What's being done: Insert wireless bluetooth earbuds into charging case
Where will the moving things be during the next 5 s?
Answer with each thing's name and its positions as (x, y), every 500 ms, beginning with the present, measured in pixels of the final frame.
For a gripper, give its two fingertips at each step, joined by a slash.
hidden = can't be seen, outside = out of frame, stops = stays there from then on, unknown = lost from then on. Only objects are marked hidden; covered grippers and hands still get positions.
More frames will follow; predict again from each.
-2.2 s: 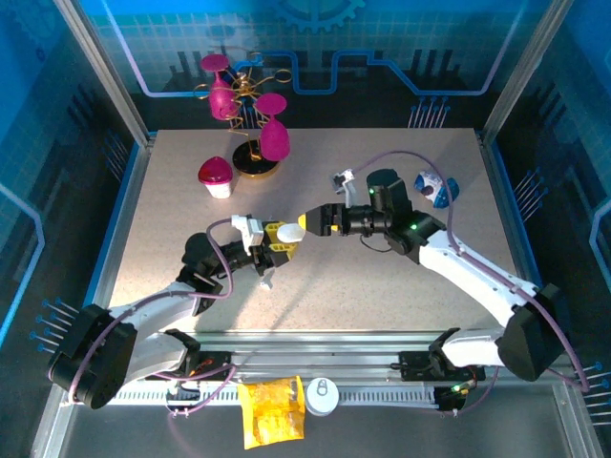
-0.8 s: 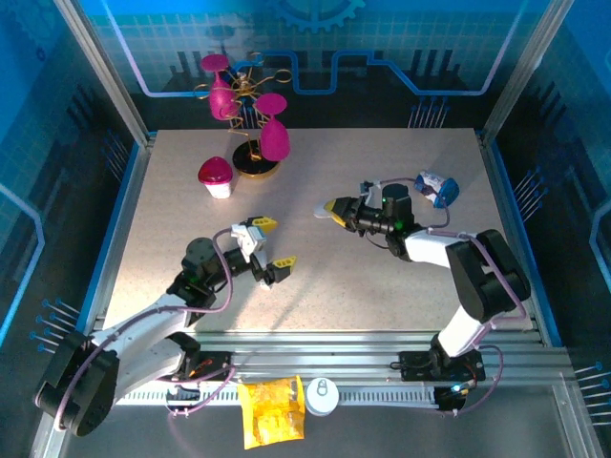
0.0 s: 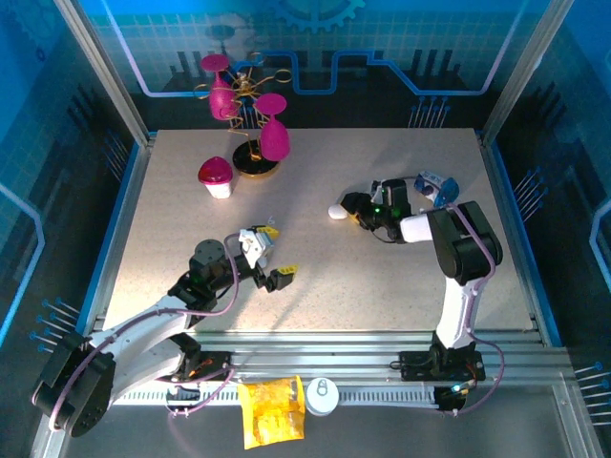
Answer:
white oblong flip-lid charging case: (262, 258) hidden hidden hidden hidden hidden hidden (321, 236) (322, 237) (323, 239) (326, 230)
robot's left gripper: (279, 233)/(297, 264) (254, 226)/(284, 241) (238, 248)/(271, 249) (246, 255)/(272, 255) (251, 260)/(269, 260) (258, 257)/(272, 258) (293, 229)/(305, 238) (317, 232)/(324, 245) (318, 238)/(325, 251) (315, 226)/(332, 256) (312, 218)/(324, 243)
robot's right gripper: (343, 201)/(350, 211) (352, 197)/(375, 206) (339, 214)/(366, 213) (340, 218)/(368, 217) (340, 218)/(368, 217) (340, 218)/(367, 217) (334, 220)/(356, 215) (329, 231)/(341, 229) (326, 236)/(331, 236) (328, 232)/(329, 232) (343, 221)/(344, 220)

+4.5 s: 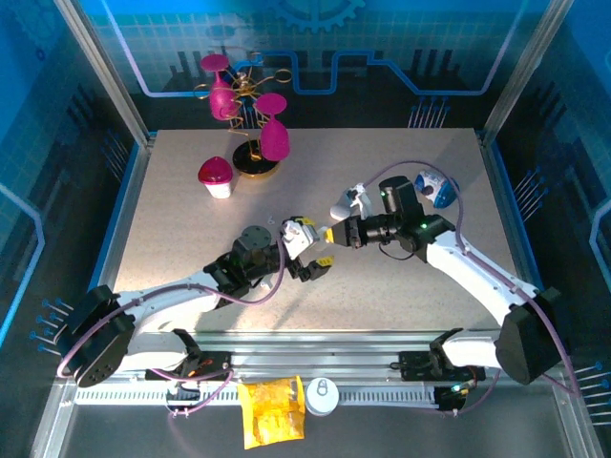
white oblong flip-lid charging case: (323, 239) (326, 230) (327, 224) (321, 231) (320, 235) (320, 241) (318, 249) (316, 248) (314, 247) (311, 244) (291, 226)
robot's left gripper: (315, 226)/(332, 256) (312, 218)/(324, 243) (320, 230)/(321, 247) (321, 232)/(321, 246) (321, 235)/(321, 242) (323, 241)/(324, 248) (319, 248)/(320, 255) (318, 248)/(319, 255) (317, 249)/(318, 256) (316, 249)/(317, 256) (293, 231)/(296, 238)
robot's right gripper: (328, 232)/(330, 232) (343, 221)/(344, 220) (339, 222)/(339, 220) (333, 227)/(333, 226) (331, 232)/(331, 225) (328, 227)/(334, 213) (329, 222)/(340, 205) (318, 244)/(328, 222) (316, 228)/(328, 210) (320, 225)/(334, 205) (323, 223)/(345, 215)

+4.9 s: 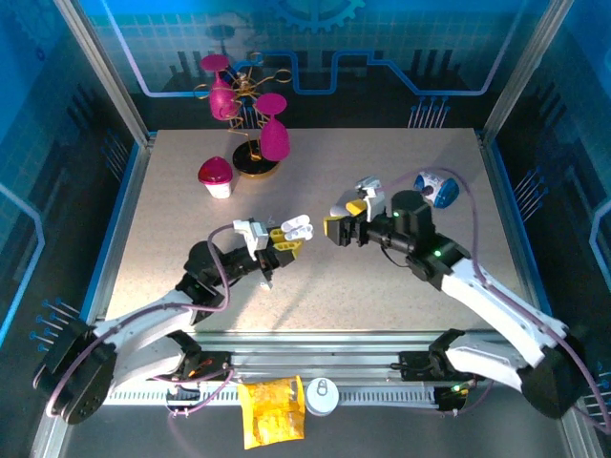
white oblong flip-lid charging case: (297, 230) (266, 212) (242, 211) (218, 209) (222, 211) (233, 213) (244, 215) (258, 217) (272, 220) stops
white wireless earbud: (266, 284) (266, 284) hidden hidden hidden hidden hidden hidden hidden hidden (359, 284)
robot's left gripper: (298, 233)/(301, 239) (268, 216)/(272, 221) (228, 209)/(234, 210) (215, 214)/(221, 213) (215, 214)/(221, 214) (218, 215)/(224, 215) (246, 220)/(252, 222) (272, 226)/(277, 230) (279, 228)/(283, 232) (279, 227)/(283, 231) (274, 226)/(279, 230)
robot's right gripper: (327, 216)/(348, 205) (294, 250)/(312, 241) (255, 270)/(269, 260) (258, 279)/(267, 272) (262, 281)/(267, 277) (265, 281)/(269, 277) (282, 244)/(286, 241) (327, 235)/(332, 233) (352, 274)/(357, 273) (350, 280)/(365, 275) (344, 266)/(369, 262)

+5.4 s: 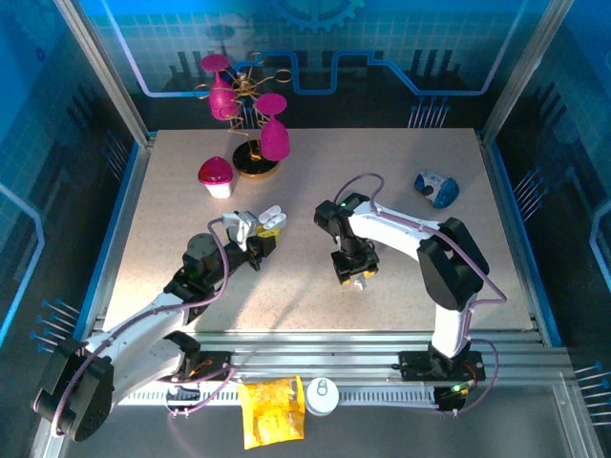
white oblong flip-lid charging case: (272, 219) (273, 220) (274, 221) (276, 223) (284, 230) (294, 238) (299, 242) stops
white wireless earbud: (359, 284) (359, 284) (357, 280) (353, 270) (333, 259) (308, 247) (292, 242) stops
robot's left gripper: (273, 225)/(278, 229) (273, 225)/(278, 229) (274, 226)/(278, 230) (276, 228)/(280, 232) (287, 237)/(290, 242) (300, 246)/(302, 252) stops
robot's right gripper: (349, 280)/(365, 275) (351, 282)/(364, 278) (353, 284)/(361, 281) (352, 273)/(359, 271) (336, 242)/(342, 239) (309, 241)/(313, 235) (294, 241)/(297, 235) (290, 243)/(294, 235) (293, 239)/(306, 223) (294, 241)/(314, 221) (296, 239)/(316, 219)

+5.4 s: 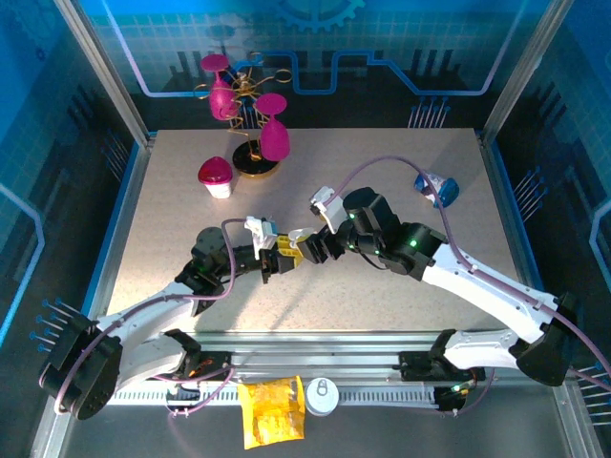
white oblong flip-lid charging case: (302, 239) (302, 239) (299, 237) (289, 231) stops
white wireless earbud: (295, 244) (295, 244) (293, 242) (283, 237) stops
robot's left gripper: (303, 245)/(305, 251) (304, 245)/(305, 251) (302, 242)/(304, 249) (287, 233)/(290, 240) stops
robot's right gripper: (299, 236)/(321, 216) (298, 237)/(318, 218) (325, 220)/(345, 211) (310, 219)/(327, 217) (265, 215)/(280, 210) (263, 221)/(273, 216) (264, 221)/(272, 217) (273, 224)/(277, 222) (323, 246)/(328, 244) (362, 268)/(369, 268) (359, 271)/(376, 271)

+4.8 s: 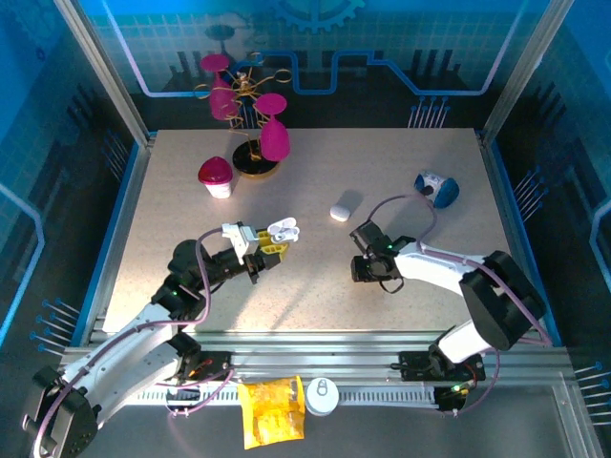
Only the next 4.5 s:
robot's right gripper: (359, 270)/(373, 270) (357, 274)/(374, 274) (346, 280)/(363, 280) (329, 282)/(345, 281) (329, 273)/(347, 269) (337, 285)/(352, 282) (337, 275)/(354, 271) (342, 281)/(352, 278) stops

